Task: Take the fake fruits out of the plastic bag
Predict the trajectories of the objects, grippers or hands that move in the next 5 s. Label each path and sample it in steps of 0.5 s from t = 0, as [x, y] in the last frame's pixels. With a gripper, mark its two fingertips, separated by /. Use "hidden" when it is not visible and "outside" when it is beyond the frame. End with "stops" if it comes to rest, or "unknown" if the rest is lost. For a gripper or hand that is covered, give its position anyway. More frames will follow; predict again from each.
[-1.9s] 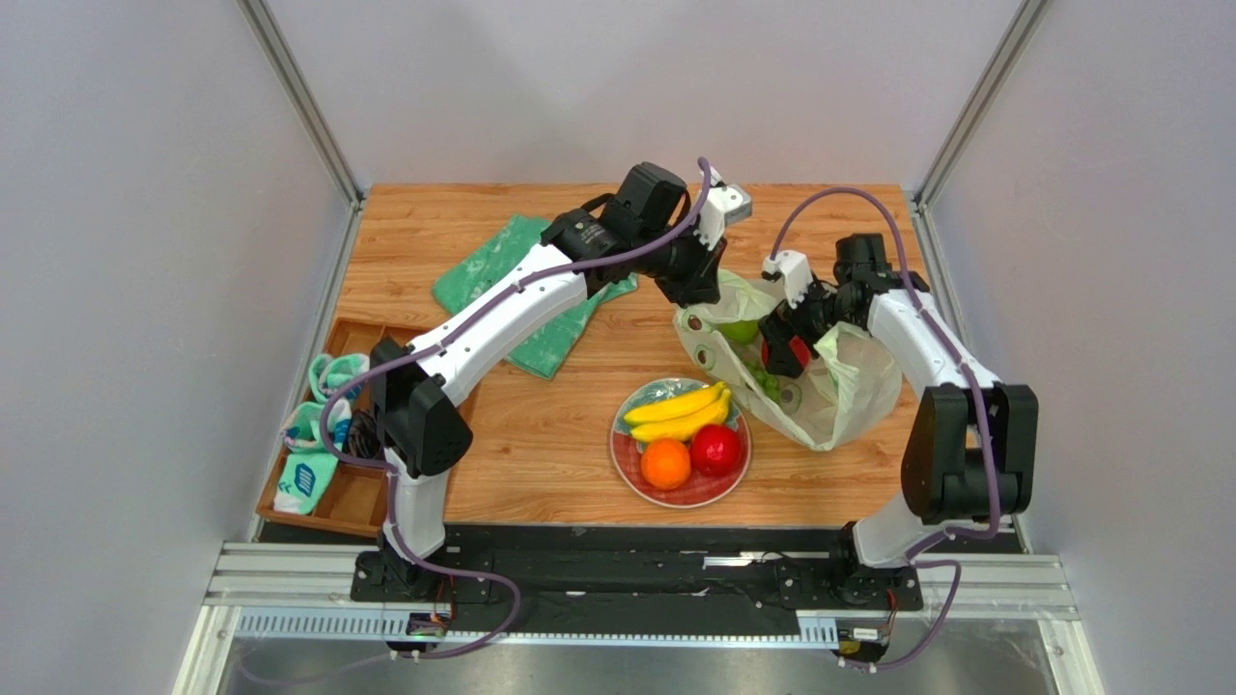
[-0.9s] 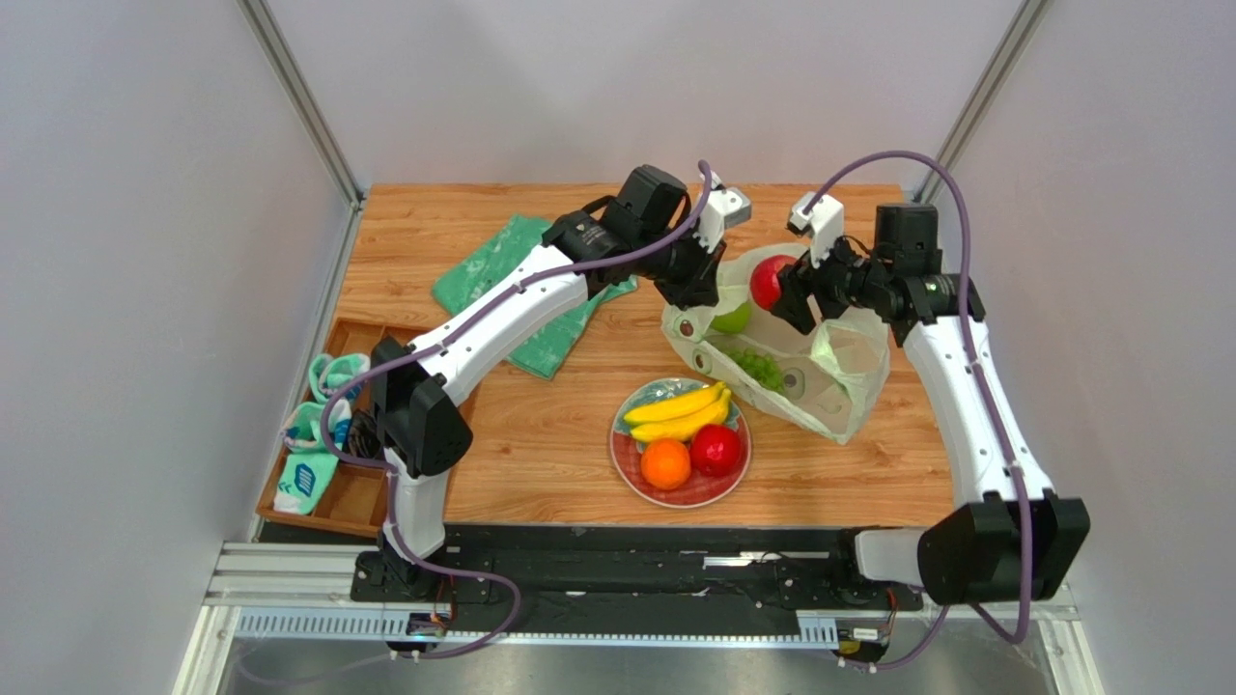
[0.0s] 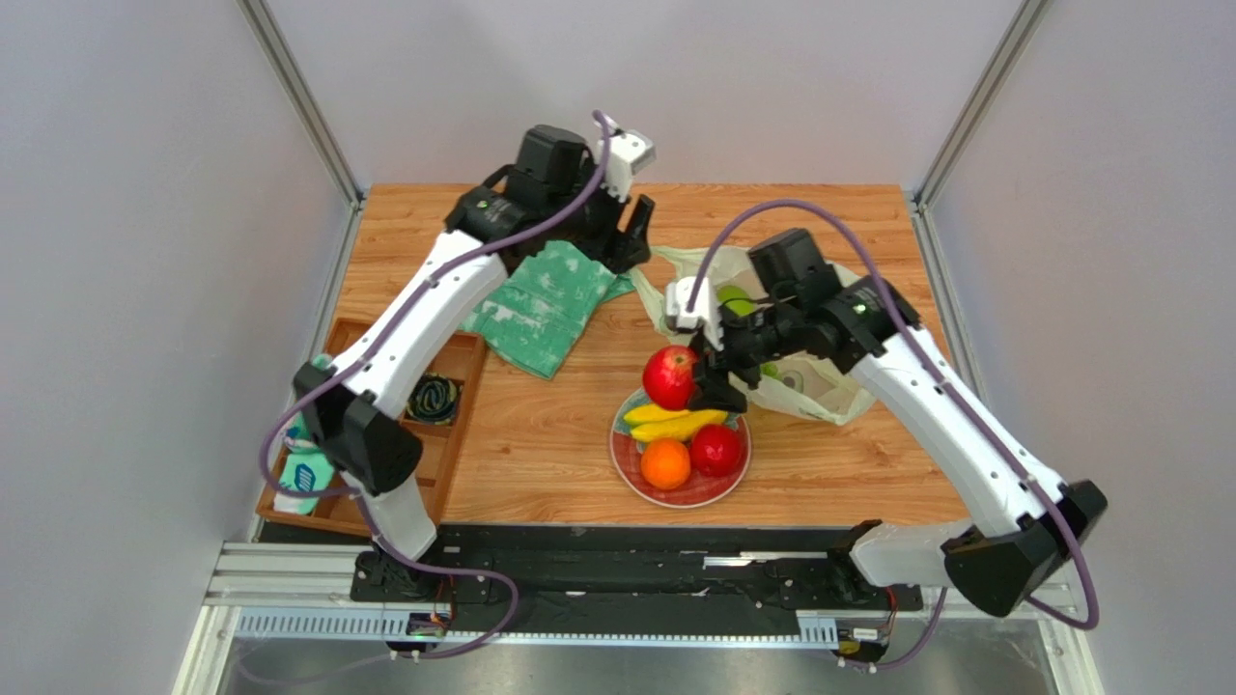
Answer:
pale green plastic bag: [772, 338] [801, 338] [796, 344] [788, 347] [784, 351] [779, 357] [780, 357] [780, 355] [795, 368] [792, 378] [783, 350]
red apple with yellow patch: [672, 376] [634, 432] [630, 459] stops
green apple: [734, 305] hidden hidden hidden hidden hidden hidden hidden [742, 346] [749, 342] [742, 333]
bunch of green grapes: [769, 369] [742, 369] hidden hidden [755, 376] [748, 371] [753, 374] [746, 367] hidden [769, 404] hidden
robot's left gripper: [618, 231]/[651, 257] [558, 237]/[593, 266] [555, 244]/[591, 272] [557, 248]/[591, 276] [559, 249]/[593, 277] [614, 255]/[642, 298] [706, 317]/[719, 372] [728, 293]/[728, 293] [730, 299]/[730, 299] [705, 309]/[705, 309] [698, 328]/[698, 328]
robot's right gripper: [689, 404]/[689, 359] [655, 450]/[642, 413] [653, 472]/[637, 436] [657, 475]/[640, 425] [648, 434]/[637, 375] [731, 364]/[754, 298] [785, 342]/[825, 311] [762, 384]/[787, 366] [839, 434]/[870, 413] [779, 365]/[811, 347] [741, 321]/[781, 311]

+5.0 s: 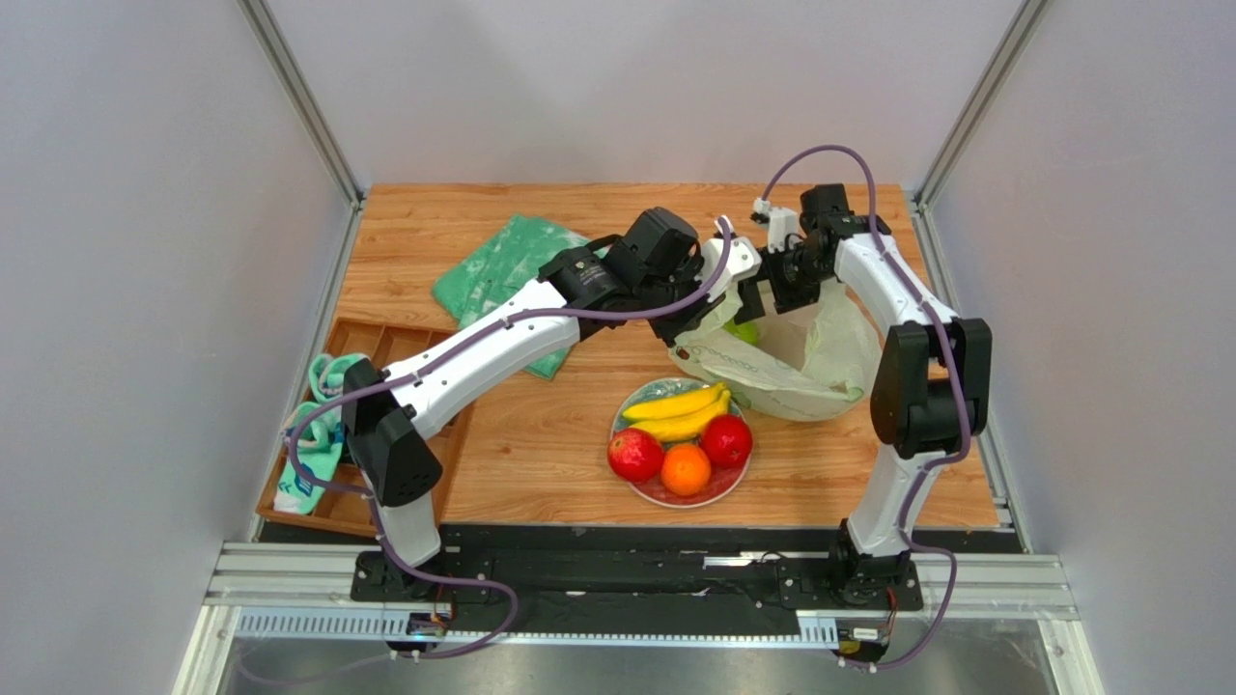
red apple with yellow patch: [635, 456] [635, 456] [635, 456] [635, 456] [635, 456] [635, 456] [636, 460] [618, 519] [576, 548] [543, 525] [536, 527]
green apple: [742, 332] [741, 330] [754, 323] [761, 329] [688, 380] [664, 388] [672, 388] stops
bunch of green grapes: hidden hidden hidden [775, 384] [775, 386] [757, 375] [747, 371] [748, 379] [754, 378] [759, 376] hidden
yellow bananas: [678, 411] [678, 411] [678, 411] [678, 411] [678, 411] [678, 412] [678, 417] [681, 433] stops
robot's left gripper: [698, 327]/[698, 327] [700, 328]/[700, 328] [696, 323]/[696, 323] [700, 287]/[700, 287] [665, 234]/[701, 272] [561, 203]/[607, 246] [562, 221]/[604, 264] [572, 227]/[612, 270] [580, 228]/[620, 272] [554, 219]/[596, 259] [447, 259]/[499, 290]
robot's right gripper: [737, 321]/[777, 311] [719, 332]/[748, 324] [750, 319]/[778, 308] [773, 337]/[801, 310] [694, 404]/[701, 364] [667, 400]/[672, 365] [669, 389]/[677, 355] [670, 411]/[677, 377] [669, 408]/[682, 357] [628, 427]/[633, 370] [541, 481]/[523, 425]

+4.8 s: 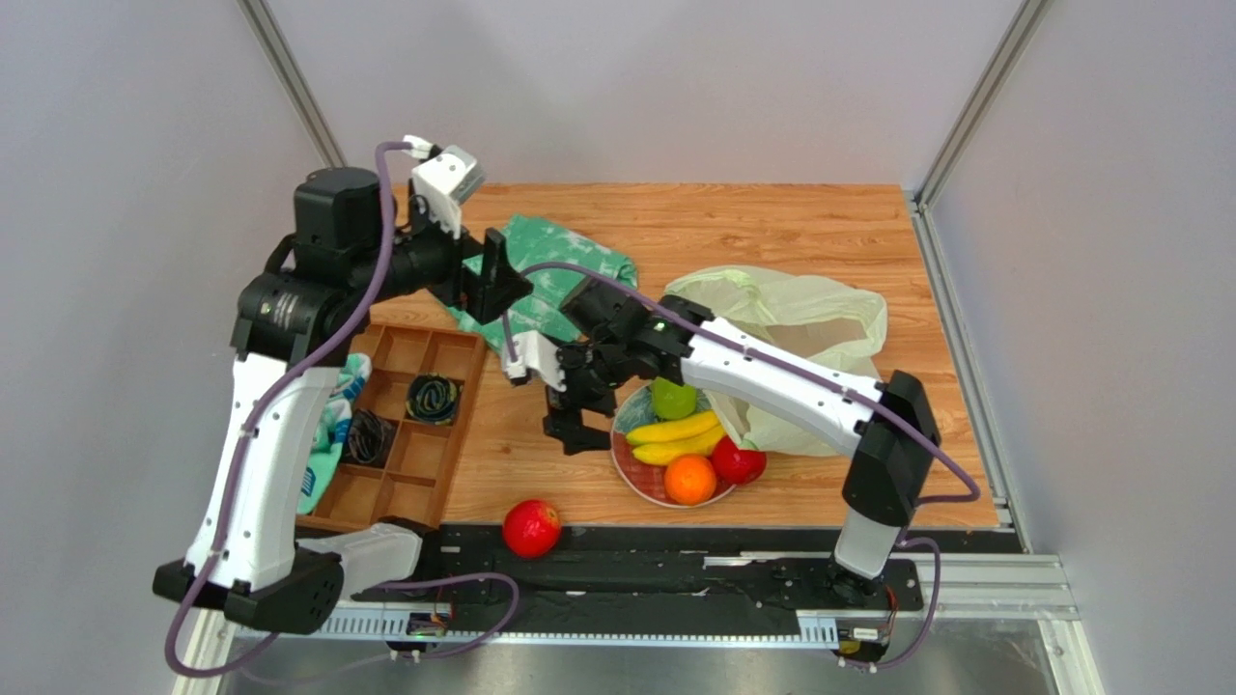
red apple with yellow patch: [533, 527] [541, 528] [548, 529] [554, 530] [589, 529] [641, 530] [663, 531] [672, 530] stops
robot's left gripper: [479, 245]/[527, 279] [436, 294]/[488, 317] [444, 315]/[493, 335] [445, 325]/[493, 342] [471, 263]/[505, 300] [452, 247]/[494, 278] [455, 242]/[497, 269] [458, 247]/[499, 274] [461, 251]/[501, 278] [462, 255]/[502, 281] [463, 264]/[502, 290]
robot's right gripper: [566, 453]/[560, 395] [544, 519]/[519, 470] [570, 546]/[541, 503] [550, 552]/[529, 509] [580, 552]/[560, 514] [620, 544]/[595, 497] [657, 538]/[628, 495] [645, 531]/[613, 493] [668, 529]/[633, 487] [720, 534]/[675, 485] [701, 539]/[654, 494]

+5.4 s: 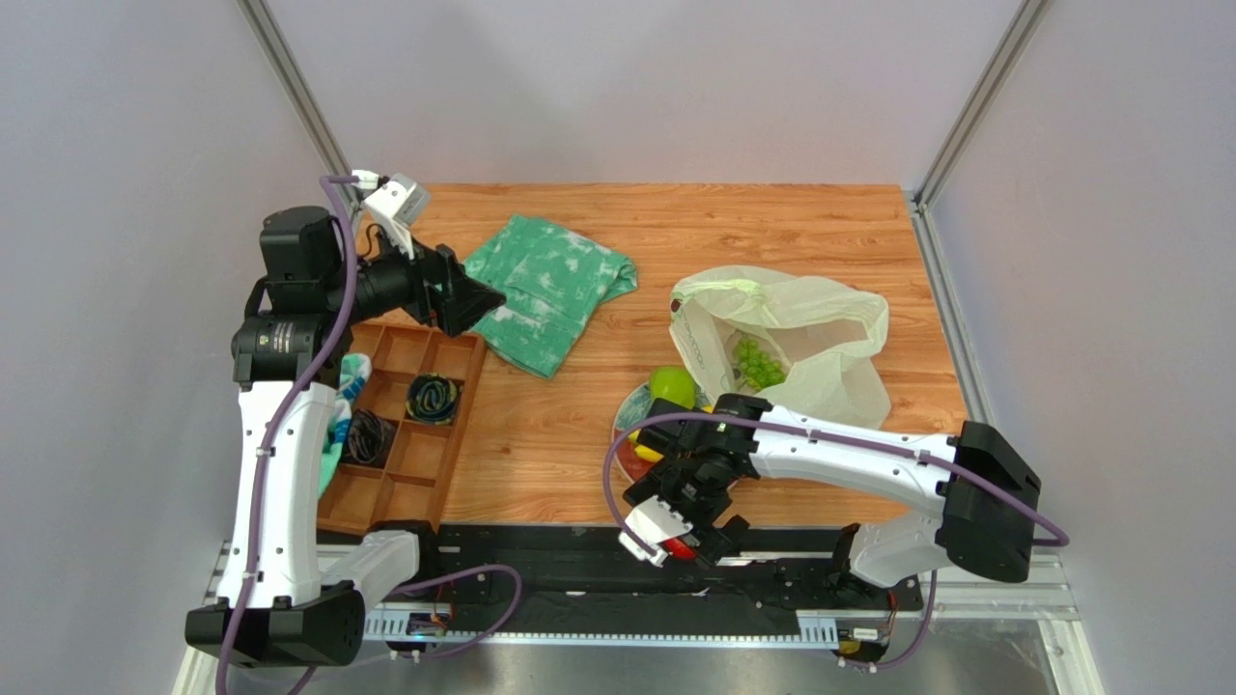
red apple with yellow patch: [680, 533] [664, 525] [639, 507] [635, 496] hidden [650, 468] stops
plain red round fruit: hidden hidden [740, 452] [740, 452] [741, 451] [759, 461] [824, 508] [873, 526] [894, 527] stops
green apple: [672, 390] [672, 390] [672, 390] [672, 390] [672, 390] hidden hidden hidden [699, 394] stops
robot's left gripper: [462, 268]/[502, 294] [457, 271]/[497, 295] [453, 272]/[494, 296] [455, 270]/[495, 292] [457, 264]/[496, 286] [459, 261]/[497, 283] [460, 262]/[498, 283] [464, 253]/[500, 274] [477, 221]/[510, 239] stops
robot's right gripper: [711, 548]/[662, 506] [699, 542]/[666, 514] [641, 513]/[611, 479] [658, 503]/[630, 470] [659, 492]/[633, 459] [670, 479]/[643, 439] [664, 480]/[634, 428] [714, 441]/[715, 373] [869, 486]/[916, 438] [886, 498]/[936, 473] [876, 514]/[926, 498]

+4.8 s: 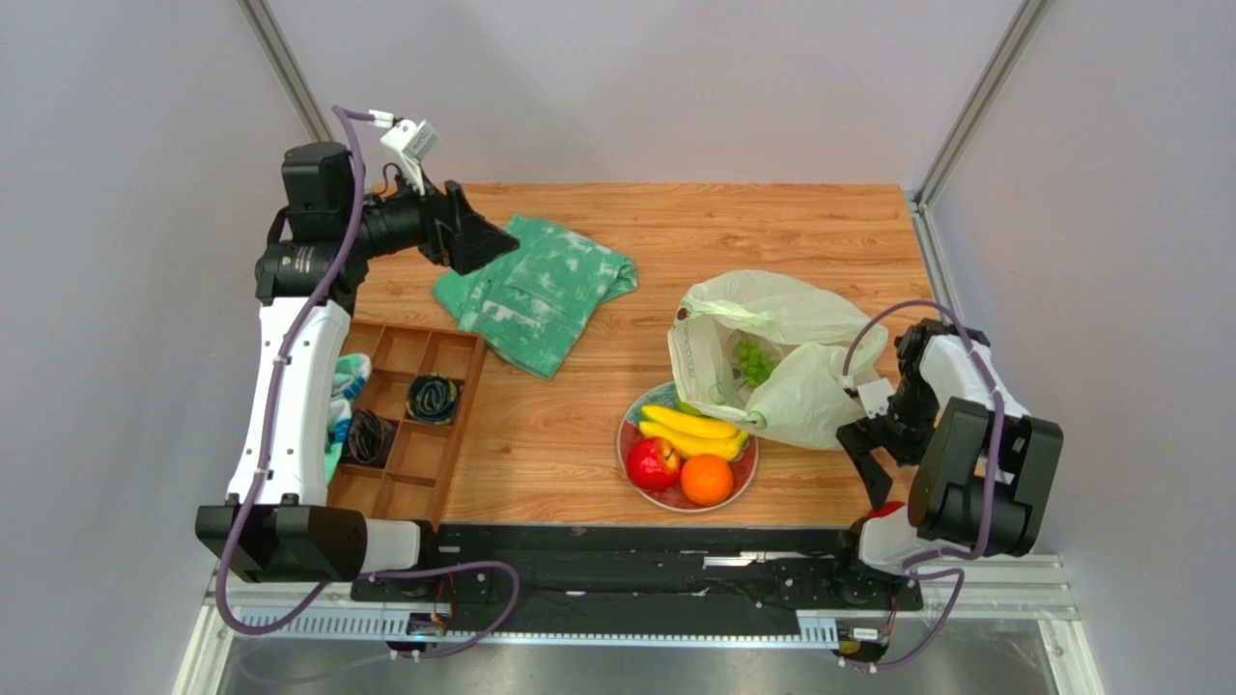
plain red round fruit: [890, 527] hidden [884, 445] [803, 349] [637, 415] [674, 418] [699, 427] stops
robot's left gripper: [485, 220]/[518, 241] [481, 224]/[515, 245] [477, 223]/[513, 247] [479, 222]/[514, 243] [460, 233]/[499, 258] [453, 245]/[494, 271] [474, 240]/[510, 262] [650, 259]/[662, 319] [764, 292]/[752, 354] [734, 274]/[734, 274] [701, 283]/[701, 283]
robot's right gripper: [878, 508]/[928, 490] [871, 525]/[917, 516] [903, 409]/[941, 398] [768, 353]/[785, 312] [642, 436]/[636, 393] [688, 445]/[689, 406] [651, 401]/[663, 336] [795, 307]/[837, 281] [814, 337]/[849, 328] [779, 372]/[797, 366] [814, 405]/[837, 390]

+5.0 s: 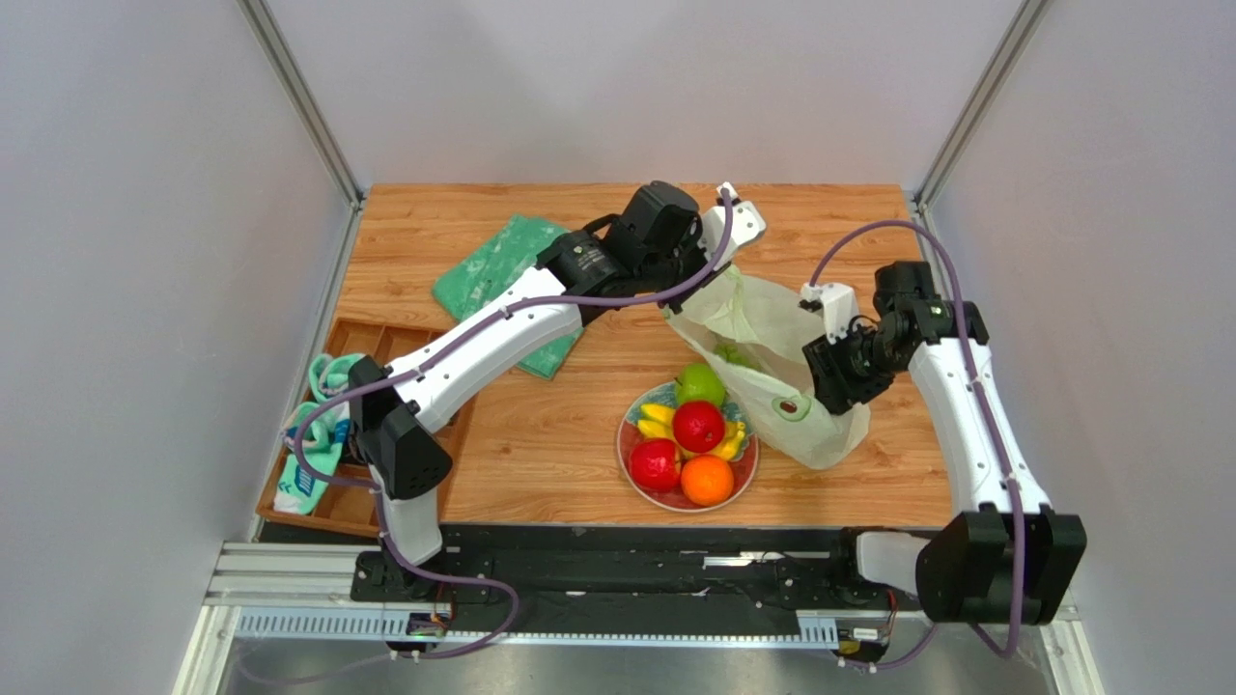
pale green plastic bag: [772, 365] [765, 361] [765, 361] [763, 355] [762, 353] [761, 347] [755, 341] [749, 343] [747, 351] [742, 350] [740, 344]
bunch of green grapes: [736, 361] [734, 365] [734, 365] [728, 361] [737, 353] [768, 331] [765, 308] [717, 315] [638, 362] [648, 390] [657, 417]
robot's left gripper: [700, 280]/[700, 280] [705, 301]/[705, 301] [703, 297]/[703, 297] [695, 290]/[695, 290] [694, 288]/[694, 288] [695, 252]/[695, 252] [670, 218]/[712, 256] [542, 170]/[599, 206] [394, 229]/[457, 248] [374, 262]/[438, 277] [380, 267]/[441, 281]
robot's right gripper: [817, 409]/[838, 396] [768, 365]/[785, 350] [753, 352]/[767, 331] [745, 397]/[769, 368] [757, 381]/[758, 380] [789, 284]/[790, 284] [810, 220]/[810, 220] [721, 266]/[721, 266] [649, 337]/[649, 336] [650, 371]/[650, 371] [679, 403]/[679, 403]

